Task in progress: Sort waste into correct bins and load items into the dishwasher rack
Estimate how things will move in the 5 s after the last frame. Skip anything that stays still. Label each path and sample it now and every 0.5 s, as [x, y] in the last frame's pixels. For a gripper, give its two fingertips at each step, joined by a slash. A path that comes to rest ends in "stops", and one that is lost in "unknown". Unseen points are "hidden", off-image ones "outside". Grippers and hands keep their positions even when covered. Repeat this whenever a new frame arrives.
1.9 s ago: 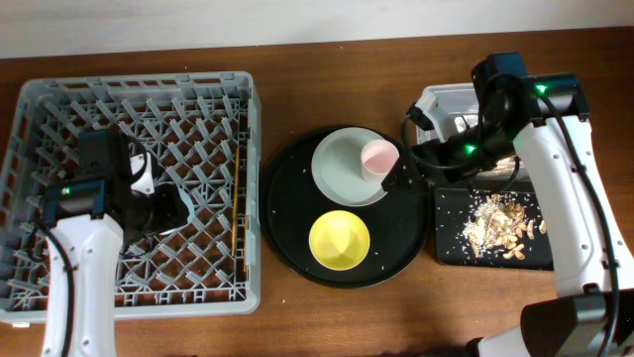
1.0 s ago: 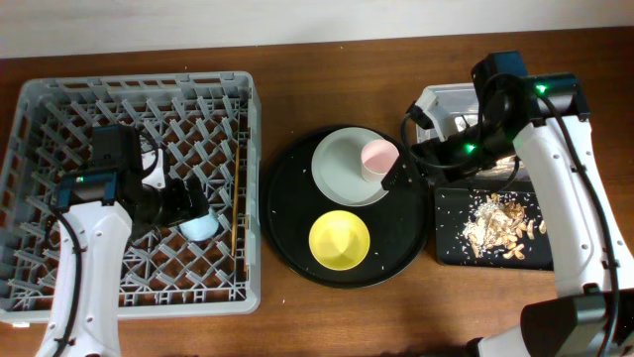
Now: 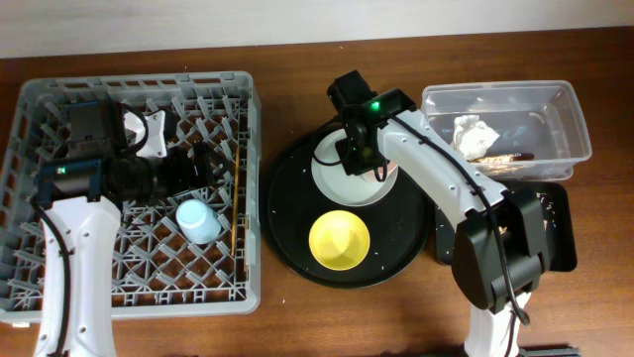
pink cup: [379, 161] [374, 143] [348, 143] [311, 160] [313, 161] [302, 155] [294, 158] [201, 156] [186, 158] [194, 173] [199, 174]
robot's left gripper: [187, 179]/[227, 164] [187, 179]/[227, 163] [240, 151]/[256, 160] [308, 150]/[303, 189] [310, 162]/[306, 185] [297, 155]/[295, 176] [285, 150]/[282, 169] [152, 159]/[178, 148] [175, 163]/[201, 154] [161, 166]/[205, 151] [184, 176]/[184, 176]
robot's right gripper: [358, 164]/[368, 161] [358, 146]/[358, 146] [367, 143]/[368, 143] [329, 167]/[329, 167] [328, 166]/[328, 166] [334, 181]/[338, 168] [322, 207]/[325, 192] [378, 183]/[398, 178] [374, 211]/[393, 208] [374, 211]/[394, 209] [368, 218]/[389, 215]

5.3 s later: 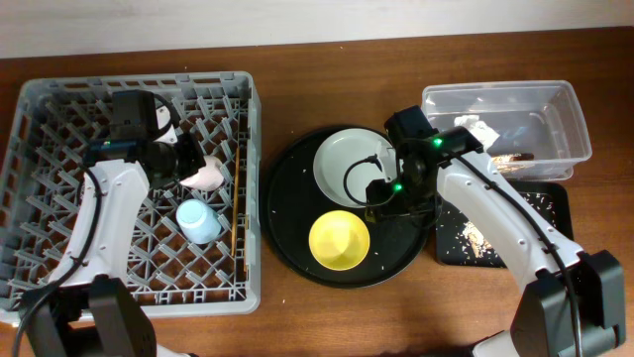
yellow bowl: [339, 240] [339, 240] [339, 240] [339, 240] [339, 240] [339, 240] [339, 240] [338, 240] [323, 216] [269, 101] [234, 94]
robot's left gripper: [199, 161]/[199, 161] [182, 161]/[182, 161] [201, 153]/[201, 153] [161, 180]/[197, 160] [251, 208]/[289, 210] [357, 251]/[378, 263] [365, 251]/[381, 263] [359, 256]/[368, 262] [358, 262]/[358, 262] [271, 65]/[271, 65] [217, 82]/[217, 82]
robot's right gripper: [368, 218]/[389, 215] [368, 219]/[389, 215] [368, 219]/[390, 215] [353, 221]/[384, 214] [368, 170]/[417, 164] [561, 128]/[619, 156] stops

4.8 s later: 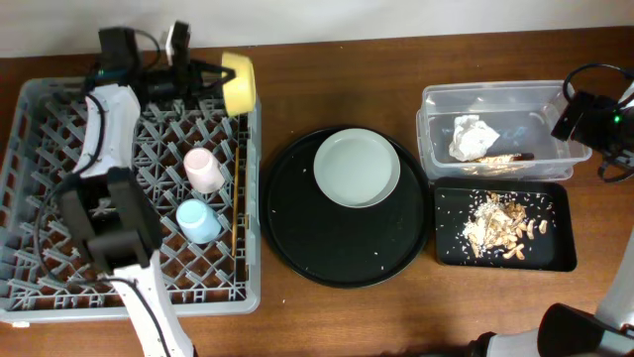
yellow bowl: [238, 84] [229, 105] [227, 113] [219, 115] stops
pale grey plate: [357, 168] [357, 168] [357, 168] [357, 168] [357, 168] [357, 168] [357, 168] [291, 145] [221, 121] [218, 142] [234, 153]
robot's left gripper: [235, 72]/[235, 72] [194, 103]/[189, 79] [241, 65]/[241, 65] [238, 111]/[238, 111] [250, 88]/[285, 85] [385, 197]/[406, 207] [380, 197]/[391, 202] [358, 140]/[358, 140] [219, 109]/[219, 109] [209, 135]/[209, 135] [239, 147]/[239, 147]

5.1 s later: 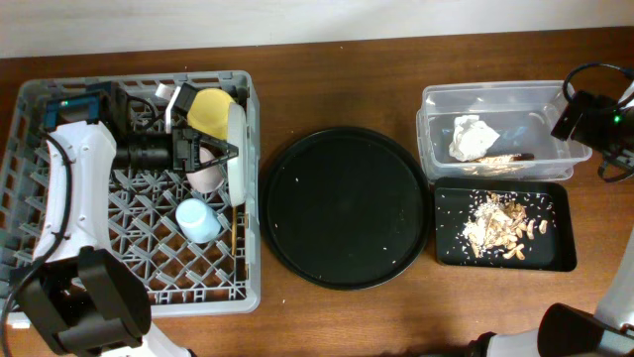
pale grey plate: [237, 155] [240, 161] [242, 166] [242, 166] [233, 165] [209, 165] stops
robot's left gripper: [237, 149]/[237, 149] [232, 150]/[232, 150] [191, 151]/[196, 144] [277, 144]/[277, 144] [211, 149]/[211, 149] [173, 141]/[232, 129] [174, 146]/[233, 134] stops
robot's right gripper: [561, 128]/[619, 157] [561, 128]/[619, 157] [561, 128]/[619, 157] [561, 128]/[619, 157] [561, 128]/[619, 157] [561, 128]/[619, 157] [561, 128]/[619, 157] [533, 126]/[599, 148] [530, 186]/[600, 189] [455, 204]/[506, 202] [443, 215]/[493, 211]

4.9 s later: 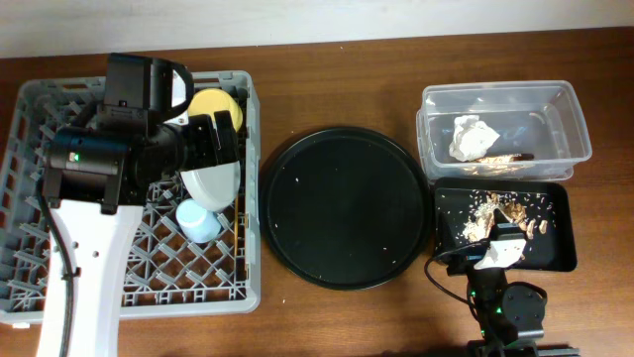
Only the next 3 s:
robot's left gripper: [175, 147]/[234, 135] [175, 147]/[234, 135] [87, 187]/[157, 165] [99, 214]/[156, 204] [146, 234]/[192, 220] [157, 231]/[210, 227] [157, 231]/[210, 227]

